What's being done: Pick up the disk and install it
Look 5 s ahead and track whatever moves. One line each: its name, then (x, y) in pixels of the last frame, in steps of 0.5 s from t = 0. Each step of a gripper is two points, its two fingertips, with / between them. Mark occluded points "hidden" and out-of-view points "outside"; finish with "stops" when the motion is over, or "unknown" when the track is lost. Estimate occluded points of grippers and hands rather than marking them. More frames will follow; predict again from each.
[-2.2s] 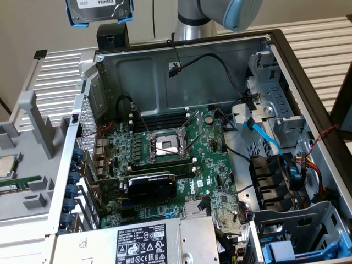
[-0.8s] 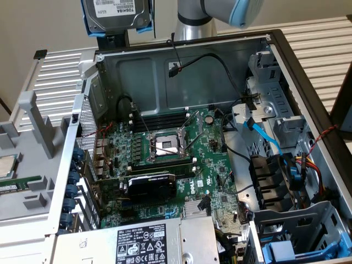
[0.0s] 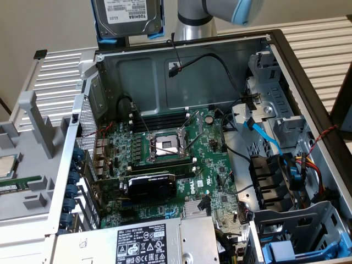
hard disk in blue caddy: (128, 16) (135, 17) (142, 18) (149, 19) (155, 15) (162, 10) (152, 5) (146, 2) hidden hidden hidden

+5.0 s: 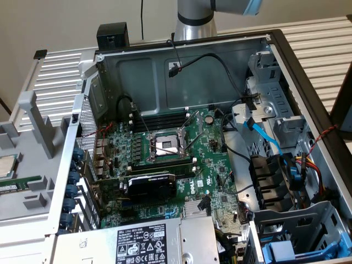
hard disk in blue caddy: hidden hidden hidden hidden hidden hidden (257, 8) (264, 11) (274, 16) (284, 20) (295, 25)

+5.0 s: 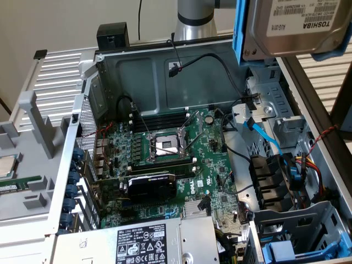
hard disk in blue caddy: (295, 25) (300, 32) (306, 38) (311, 44) (316, 50) (319, 55) (319, 56) (320, 57) (319, 57) (319, 58) (318, 60)
black robot gripper: outside outside outside outside outside (335, 13)/(326, 4) (335, 13)/(326, 5) (337, 14)/(327, 5) (335, 15)/(326, 6) (334, 19)/(325, 9) (334, 23)/(325, 13)

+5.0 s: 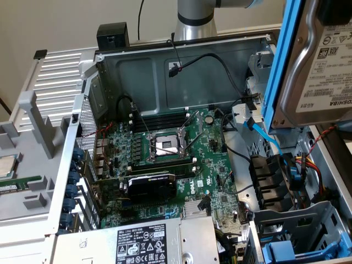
hard disk in blue caddy: (318, 60) (320, 70) (321, 79) (323, 89) (324, 98) (326, 111) (326, 122) (326, 132) (326, 142) (324, 150) (322, 158)
black robot gripper: (334, 23)/(325, 13) (336, 42)/(326, 31) (337, 61)/(328, 49) (339, 80)/(329, 67) (340, 99)/(331, 85) (343, 117)/(333, 102) (341, 130)/(332, 115) (341, 141)/(332, 125) (342, 150)/(332, 135) (338, 158)/(329, 143) (333, 166)/(325, 151)

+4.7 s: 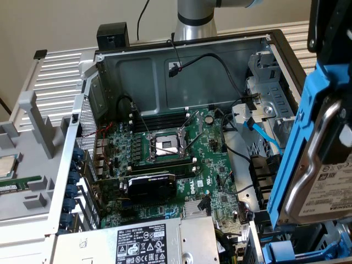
hard disk in blue caddy: (323, 153) (321, 161) (318, 166) (314, 168) (311, 168) (310, 168) (309, 169) (308, 169) (308, 170) stops
black robot gripper: (336, 162)/(327, 146) (331, 170)/(323, 154) (326, 174)/(318, 159) (321, 176)/(314, 161) (317, 175)/(310, 161) (316, 176)/(309, 161) (315, 176)/(308, 161) (313, 177)/(306, 162) (312, 177)/(305, 162) stops

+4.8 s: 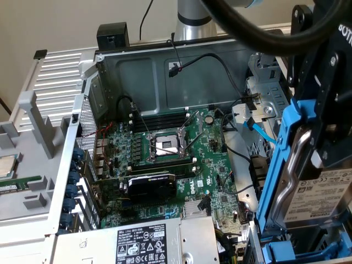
hard disk in blue caddy: (306, 171) (306, 171) (306, 172) (306, 172) (306, 173) (306, 174) (305, 175) (305, 175) (305, 176) stops
black robot gripper: (310, 178)/(304, 163) (310, 178)/(303, 164) (310, 179)/(303, 164) (309, 179)/(303, 165) (309, 180)/(302, 165) (309, 181)/(302, 166) (309, 182)/(302, 167) (308, 182)/(302, 168) (308, 183)/(301, 169) (307, 185)/(301, 171) (307, 186)/(300, 172)

